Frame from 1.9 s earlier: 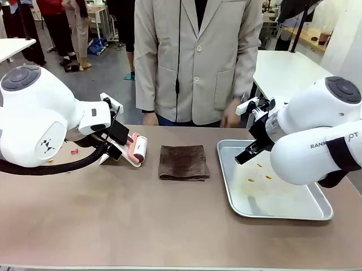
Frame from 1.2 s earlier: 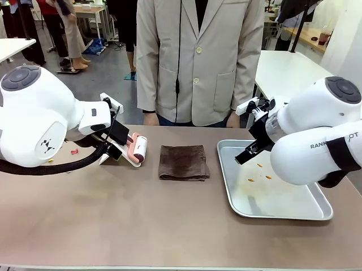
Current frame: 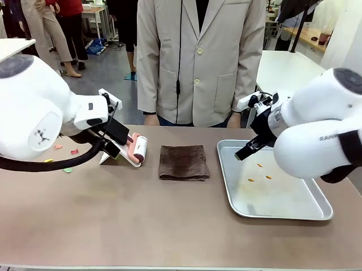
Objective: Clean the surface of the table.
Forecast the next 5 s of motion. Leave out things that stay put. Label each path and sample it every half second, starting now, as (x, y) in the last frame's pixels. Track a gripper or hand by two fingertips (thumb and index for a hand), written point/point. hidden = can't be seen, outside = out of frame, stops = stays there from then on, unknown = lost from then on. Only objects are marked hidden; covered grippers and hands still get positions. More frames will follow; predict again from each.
robot's left gripper: (117, 158)/(97, 145) (89, 136)/(67, 129) (21, 128)/(13, 139) outside outside outside (12, 107)/(7, 126) (49, 106)/(36, 118) (92, 111)/(78, 120) (110, 118)/(94, 126) (114, 118)/(98, 127)
robot's right gripper: (255, 144)/(237, 157) (279, 143)/(259, 144) (331, 143)/(329, 124) outside outside outside (349, 142)/(344, 119) (284, 129)/(264, 114) (236, 147)/(210, 139) (216, 162)/(188, 154) (219, 157)/(192, 147)

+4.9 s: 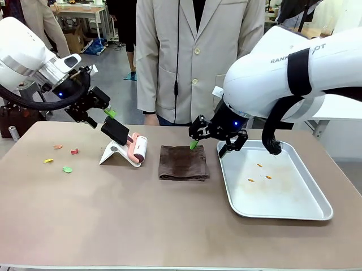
pink lint roller with black handle: (127, 140) (127, 140) (127, 140) (127, 140) (127, 140) (127, 140) (127, 140) (127, 140) (127, 139) (128, 138) (127, 129)
hand on the left: (158, 128)/(153, 134) (159, 128)/(154, 134) (159, 127)/(155, 133) (159, 127)/(155, 133) (159, 126)/(155, 133) (159, 126)/(155, 132) (160, 125)/(155, 131) (160, 124)/(156, 129) (162, 122)/(158, 127) (164, 121)/(161, 127) (166, 121)/(162, 126)
robot's left gripper: (114, 118)/(98, 127) (115, 119)/(98, 128) (116, 127)/(100, 137) (122, 124)/(106, 136) (121, 123)/(106, 136) (120, 124)/(106, 137) (120, 125)/(106, 137) (119, 128)/(110, 136) (116, 131)/(113, 134) (117, 131)/(113, 133) (115, 123)/(112, 126)
robot's right gripper: (219, 156)/(192, 147) (217, 158)/(190, 149) (212, 152)/(188, 144) (209, 156)/(185, 152) (210, 162)/(185, 160) (208, 165)/(184, 163) (207, 164)/(183, 163) (197, 166)/(192, 166) (196, 165)/(190, 165) (194, 165)/(192, 165) (192, 163)/(190, 162)

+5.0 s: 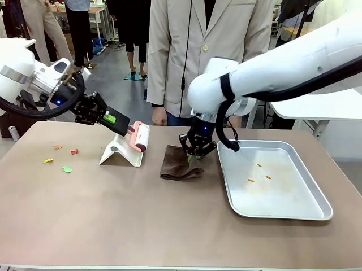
pink lint roller with black handle: (127, 129) (104, 124) (78, 121) (43, 126) (29, 132) (14, 137) (3, 142) (3, 142) (3, 142) (4, 143) (6, 144)
brown folded cloth: (182, 163) (186, 150) (199, 141) (239, 148) (272, 148) (305, 148) (331, 148) stops
hand on the left: (166, 121)/(162, 126) (164, 121)/(160, 126) (162, 121)/(158, 127) (162, 122)/(158, 127) (162, 122)/(158, 127) (161, 123)/(158, 128) (161, 123)/(157, 128) (161, 122)/(157, 127) (111, 96)/(96, 97) (109, 102)/(91, 105) (107, 108)/(86, 114)
robot's left gripper: (115, 123)/(112, 126) (96, 117)/(94, 121) (54, 114)/(55, 120) (11, 125)/(14, 130) outside outside outside stops
robot's right gripper: (192, 163)/(190, 162) (187, 142)/(185, 140) (198, 137)/(198, 135) (251, 139)/(252, 137) (320, 133)/(322, 130) (340, 140)/(342, 138) stops

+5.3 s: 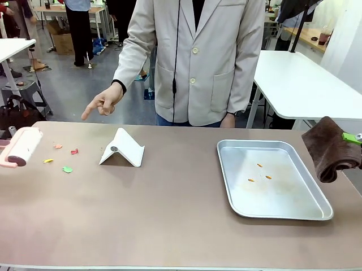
pink lint roller with black handle: (7, 145) (13, 147) (11, 146) (11, 150) (15, 151) (23, 149) (35, 146) (47, 144) (58, 142) (47, 143) (17, 151)
yellow paper scrap: (48, 161) (48, 161) (48, 161) (48, 161) (48, 160) hidden hidden hidden hidden hidden (38, 163)
pink paper scrap: (58, 147) (58, 147) (58, 147) (58, 147) (58, 147) (58, 147) hidden hidden (76, 135) (64, 136) (37, 142)
hand on the left: (105, 112)/(83, 119) (104, 113)/(82, 120) (103, 113)/(82, 121) (103, 114)/(82, 122) (113, 114)/(97, 120) (134, 121)/(127, 126) (145, 132)/(141, 138) (147, 132)/(142, 138) (151, 128)/(146, 134) (157, 128)/(152, 134) (160, 128)/(155, 134)
robot's left gripper: outside outside outside outside outside (1, 149)/outside (16, 146)/(14, 150) (33, 142)/(31, 146) (44, 139)/(42, 144) (35, 129)/(33, 133) outside

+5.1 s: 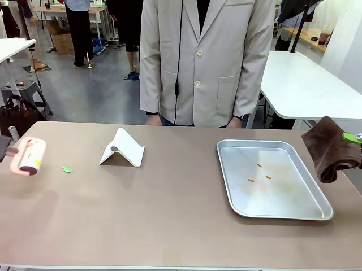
pink lint roller with black handle: (11, 152) (5, 162) (4, 164) (11, 165) (26, 166) (43, 165) (55, 164) (43, 151) (12, 138) (2, 135) (1, 137)
yellow paper scrap: (38, 163) (26, 172) (25, 174) (34, 175) hidden (67, 172) (76, 173) (67, 159) (32, 141) hidden hidden
pink paper scrap: (32, 143) (22, 153) (22, 155) (31, 157) hidden hidden hidden hidden hidden hidden hidden
robot's left gripper: outside outside outside outside (0, 162)/outside (21, 162)/(19, 166) (38, 161)/(35, 165) (26, 153)/(24, 157) outside outside outside

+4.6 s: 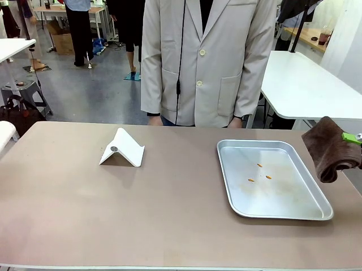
brown folded cloth: (331, 148) (331, 148) (331, 148) (331, 148) (327, 148) (316, 149) (293, 151) (288, 158) (288, 162) (277, 165) (265, 165)
robot's right gripper: (340, 140)/(342, 137) (340, 140)/(342, 137) (340, 140)/(342, 137) (340, 140)/(342, 137) (340, 140)/(342, 137) (318, 140)/(320, 138) (293, 147)/(292, 145) (292, 151)/(291, 150) (286, 158)/(284, 157) (269, 165)/(267, 164) (255, 165)/(254, 165)

